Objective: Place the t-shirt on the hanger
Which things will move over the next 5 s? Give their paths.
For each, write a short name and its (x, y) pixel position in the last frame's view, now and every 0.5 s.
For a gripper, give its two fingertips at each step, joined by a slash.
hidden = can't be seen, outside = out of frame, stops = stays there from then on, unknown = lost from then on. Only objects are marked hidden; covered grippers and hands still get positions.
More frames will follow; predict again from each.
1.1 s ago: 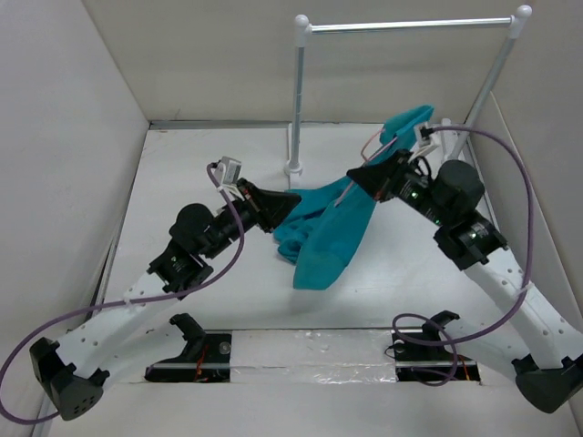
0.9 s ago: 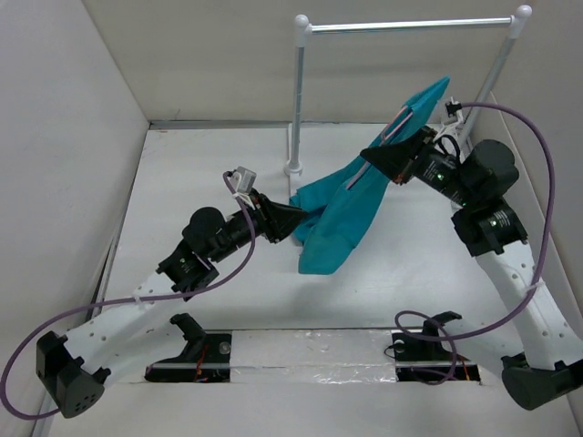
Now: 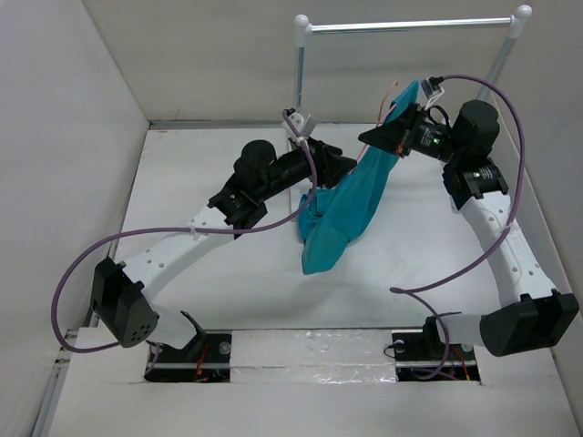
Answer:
teal t-shirt: (350, 195) (353, 185) (358, 178) (359, 180) (358, 177) (363, 169) (371, 166) (379, 162) (387, 158) (393, 155) (393, 155)
pink hanger: (380, 126) (381, 112) (386, 103) (389, 103) (389, 99) (397, 89) (413, 81) (428, 73) (435, 69) (439, 67) (436, 72)
robot's left gripper: (343, 152)/(354, 160) (369, 152)/(369, 152) (377, 135)/(377, 135) (381, 140)/(381, 140) (380, 141)/(381, 141) (361, 133)/(378, 138) (325, 197)/(339, 202) (337, 260)/(350, 268) (326, 261)/(338, 268) (323, 261)/(336, 268) (315, 242)/(332, 249)
robot's right gripper: (359, 135)/(360, 135) (361, 125)/(361, 125) (359, 103)/(361, 105) (360, 115)/(367, 118) (367, 113)/(367, 113) (381, 95)/(381, 95) (401, 78)/(401, 79) (414, 74)/(414, 74) (426, 66)/(426, 66) (426, 74)/(426, 75) (440, 69)/(447, 81)

